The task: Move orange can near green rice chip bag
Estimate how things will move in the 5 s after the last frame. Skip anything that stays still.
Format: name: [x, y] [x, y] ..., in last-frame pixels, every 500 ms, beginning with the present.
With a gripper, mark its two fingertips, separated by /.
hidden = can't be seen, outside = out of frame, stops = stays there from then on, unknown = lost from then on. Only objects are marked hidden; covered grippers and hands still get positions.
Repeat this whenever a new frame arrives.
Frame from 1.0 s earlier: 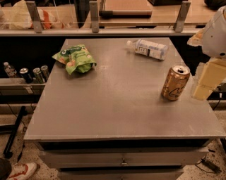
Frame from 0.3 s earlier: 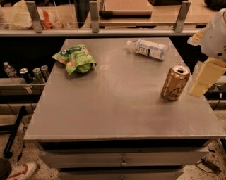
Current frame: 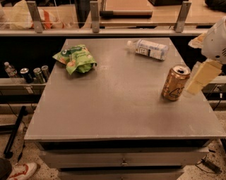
orange soda can: [176, 83] [176, 83] [176, 83] [176, 83] [176, 83] [176, 83] [176, 83] [174, 81] [172, 80] [175, 70] [173, 66]
robot gripper with yellow fingers: [186, 95]/[190, 44] [190, 89]/[196, 44] [189, 90]/[196, 48] [186, 94]/[193, 52] [183, 98]/[190, 57] [177, 97]/[182, 61] [170, 95]/[175, 65] [166, 90]/[173, 67] [163, 84]/[171, 69] [165, 76]/[173, 59] [163, 72]/[172, 54]

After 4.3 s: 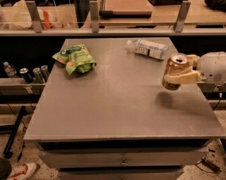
orange soda can: [176, 72] [174, 67] [172, 62] [164, 60] [143, 60] [122, 60] [106, 59] [100, 60] [97, 62] stops
robot gripper with yellow fingers: [165, 78]/[174, 60] [163, 73]/[172, 56] [161, 69]/[171, 52] [153, 66]/[163, 49] [133, 65]/[142, 49] [112, 65]/[121, 49] [97, 64]/[105, 49] [91, 64]/[99, 49] [88, 65]/[96, 51] [87, 66]/[95, 51] [85, 67]/[94, 51]

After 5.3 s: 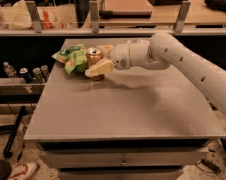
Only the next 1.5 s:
robot gripper with yellow fingers: [86, 73]/[96, 47] [91, 76]/[101, 46] [98, 77]/[106, 46] [103, 76]/[109, 45]

